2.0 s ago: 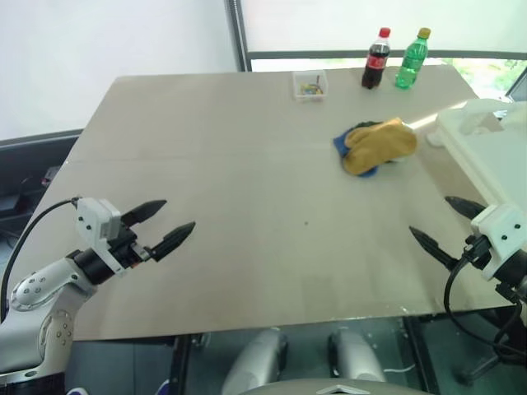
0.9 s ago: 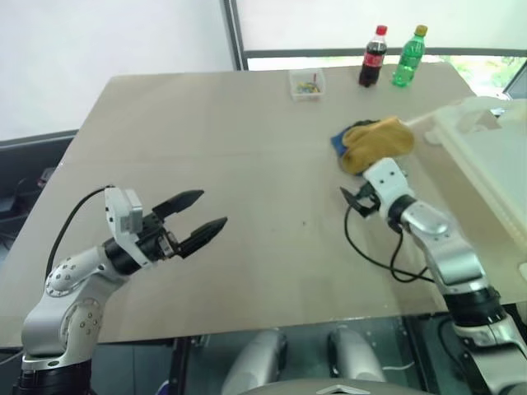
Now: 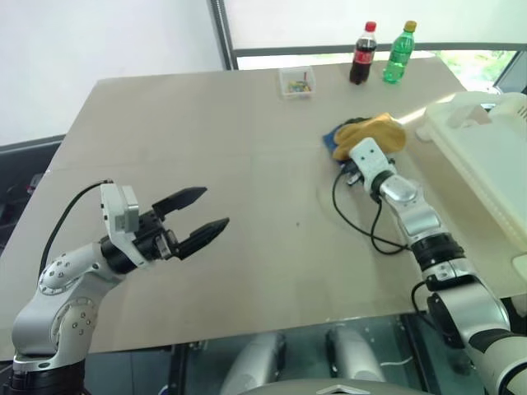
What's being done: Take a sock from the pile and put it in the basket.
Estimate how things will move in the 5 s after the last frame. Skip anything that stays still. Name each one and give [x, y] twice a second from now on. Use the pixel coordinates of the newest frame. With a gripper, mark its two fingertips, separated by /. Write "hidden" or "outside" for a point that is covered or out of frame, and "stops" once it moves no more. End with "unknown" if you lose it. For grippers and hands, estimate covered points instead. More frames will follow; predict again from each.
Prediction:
mustard yellow sock: [370, 142] [361, 146] [326, 177] [288, 208] [272, 221] [267, 224] [276, 227] [290, 232] [299, 235] [303, 235] [305, 240]
left gripper: [207, 188]/[230, 219] [209, 190]/[231, 221] [216, 190]/[237, 221] [218, 192]/[238, 223] [218, 203]/[236, 232] [220, 223]/[236, 253] [217, 226]/[236, 252] [215, 227]/[235, 246] [229, 231]/[247, 245] [256, 235]/[270, 246] [275, 242]/[276, 245]
right gripper: [361, 151]/[340, 160] [344, 158]/[338, 162] [318, 189]/[313, 193] [287, 217]/[281, 225] [288, 221]/[282, 240] [287, 184]/[278, 203] [297, 193]/[290, 208] [318, 216]/[313, 222] [331, 229]/[327, 231] [332, 229]/[329, 232] [335, 235]/[333, 237]

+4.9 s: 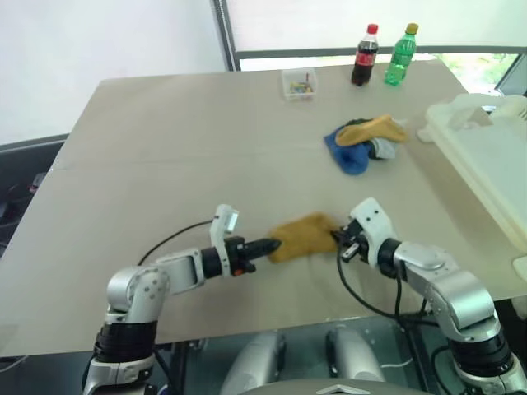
mustard yellow sock: [307, 237] [301, 249] [302, 250] [301, 251] [301, 251] stops
mustard yellow sock: [371, 130] [371, 130] [371, 130] [371, 130] [369, 129] [365, 129] [362, 128] [338, 139] [285, 190] [271, 207] [274, 208]
left gripper: [279, 240]/[281, 244] [261, 246]/[265, 250] [258, 237]/[273, 244] [250, 198]/[269, 213] [237, 175]/[261, 190] [230, 175]/[256, 189] [227, 177]/[254, 191] [219, 173]/[246, 187] [208, 175]/[234, 185] [214, 189]/[239, 199] [224, 209]/[248, 218]
right gripper: [333, 231]/[331, 234] [343, 242]/[336, 248] [357, 219]/[333, 235] [373, 169]/[349, 182] [383, 136]/[361, 146] [377, 128]/[358, 138] [360, 130]/[351, 137] [337, 136]/[333, 139] [293, 191]/[289, 196] [284, 199]/[278, 217] [308, 185]/[296, 201]

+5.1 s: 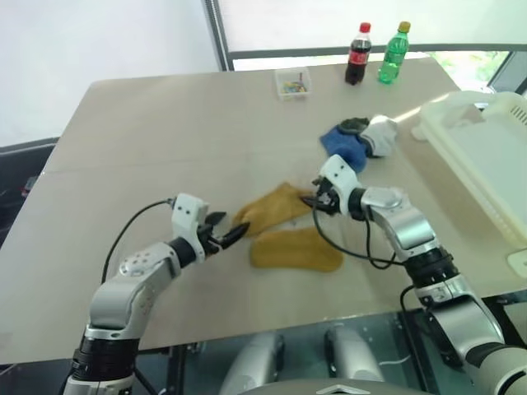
mustard yellow sock: [296, 251] [296, 251] [301, 250] [301, 250] [301, 251] [302, 251] [302, 251] [304, 251] [316, 251] stops
mustard yellow sock: [274, 208] [278, 204] [297, 207] [302, 236] [303, 245] [303, 253] [303, 253] [305, 253] [316, 252] stops
left gripper: [226, 213]/[249, 222] [243, 215]/[245, 217] [256, 209]/[259, 211] [261, 232]/[263, 235] [258, 234]/[267, 245] [255, 235]/[266, 249] [255, 240]/[266, 251] [262, 246]/[274, 258] [298, 249]/[303, 262] [325, 252]/[328, 266] [295, 234]/[298, 247]
right gripper: [313, 182]/[300, 197] [306, 193]/[303, 195] [332, 202]/[329, 205] [342, 238]/[338, 240] [348, 241]/[336, 254] [360, 236]/[343, 255] [346, 245]/[338, 254] [339, 250]/[336, 253] [341, 250]/[338, 253] stops

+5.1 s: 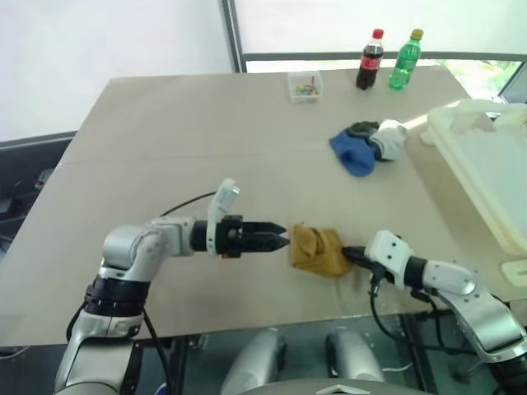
mustard yellow sock: [319, 251] [321, 250] [324, 251] [327, 252] [327, 252] [326, 252] [326, 252] [332, 245] [338, 238] [458, 158] [513, 140]
mustard yellow sock: [319, 251] [321, 250] [324, 251] [327, 252] [327, 252] [326, 252] [326, 252] [332, 245] [338, 238] [458, 158] [513, 140]
left gripper: [287, 230]/[290, 242] [297, 239]/[306, 254] [321, 243]/[331, 260] [334, 247]/[343, 264] [328, 246]/[335, 263] [306, 241]/[311, 263] [286, 235]/[291, 261] [279, 230]/[286, 256] [273, 226]/[280, 252] [284, 207]/[293, 233] [295, 193]/[305, 221]
right gripper: [344, 249]/[342, 252] [343, 248]/[340, 251] [344, 248]/[341, 251] [349, 245]/[346, 249] [352, 238]/[346, 246] [346, 233]/[333, 248] [344, 230]/[324, 251] [344, 233]/[332, 245] [344, 235]/[339, 240] outside outside

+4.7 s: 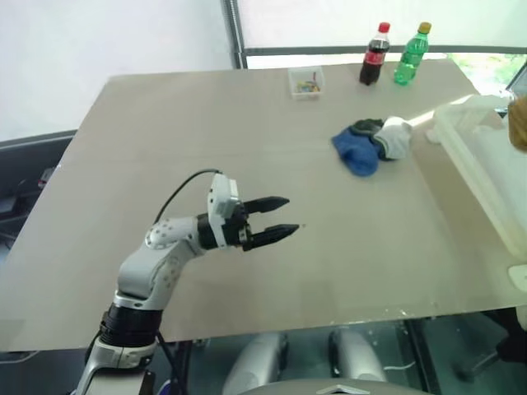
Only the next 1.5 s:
mustard yellow sock: [525, 124] [506, 151] [499, 162] [498, 162]
mustard yellow sock: [525, 124] [506, 151] [499, 162] [498, 162]
left gripper: [290, 201]/[300, 226] [299, 188]/[309, 217] [299, 178]/[311, 204] [276, 174]/[292, 194]
right gripper: outside [499, 163]/[499, 171] [512, 159]/[515, 170] [451, 173]/[436, 191]

